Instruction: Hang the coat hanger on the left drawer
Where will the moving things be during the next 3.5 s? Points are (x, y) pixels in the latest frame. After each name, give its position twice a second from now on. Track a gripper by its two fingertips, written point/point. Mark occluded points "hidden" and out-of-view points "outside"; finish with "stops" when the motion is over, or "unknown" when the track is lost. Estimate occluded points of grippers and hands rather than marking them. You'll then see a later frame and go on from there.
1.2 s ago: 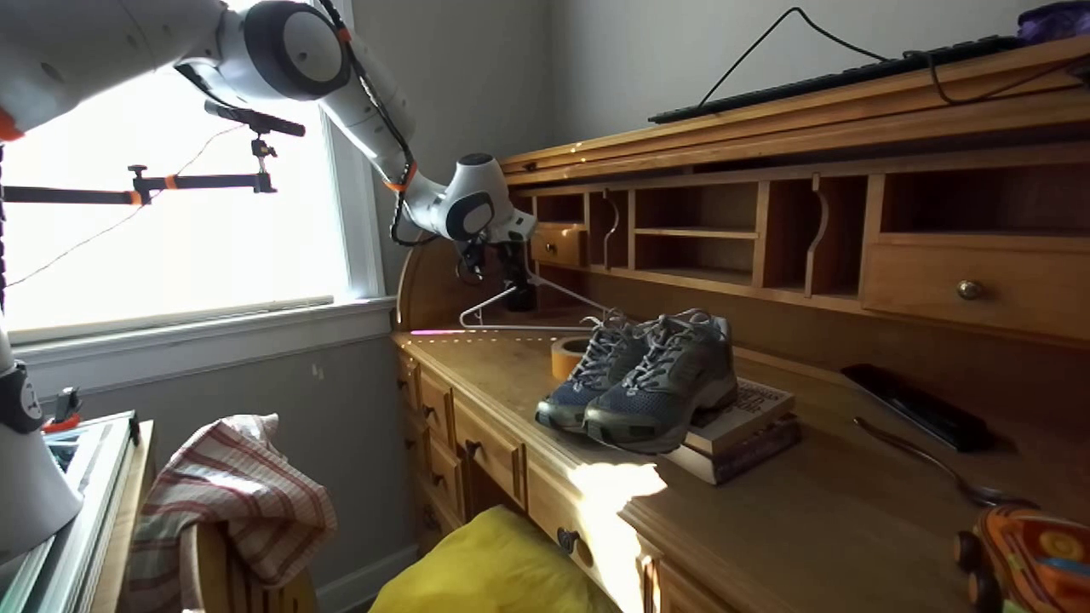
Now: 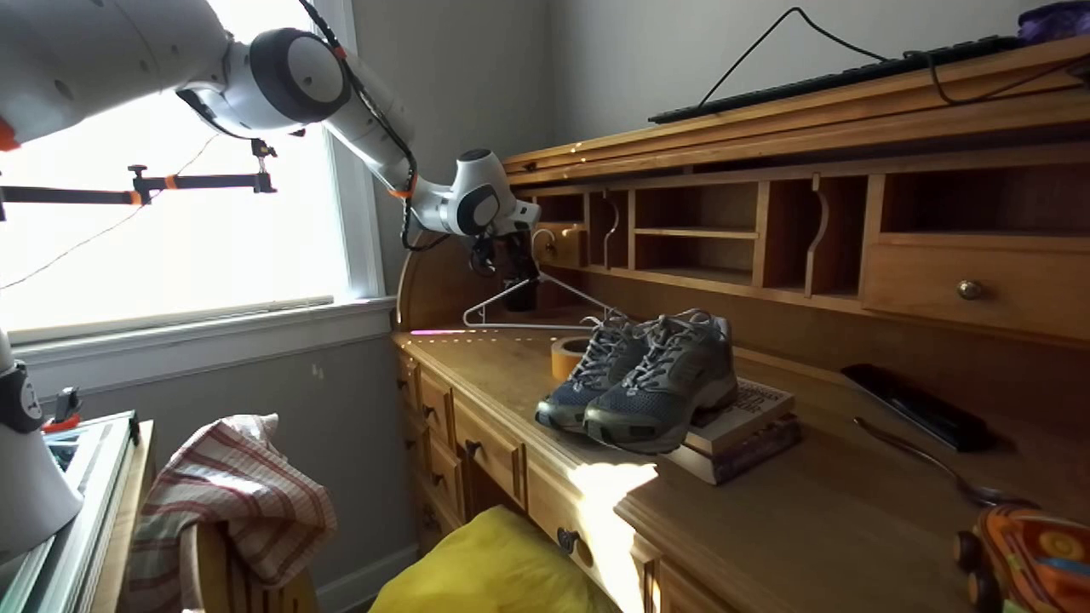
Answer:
gripper: (535, 283)/(521, 267) (536, 279)/(522, 263) (536, 281)/(522, 266) (533, 281)/(519, 267) (527, 286)/(513, 274) (520, 281)/(501, 276) (504, 267)/(481, 268) (498, 256)/(473, 259)

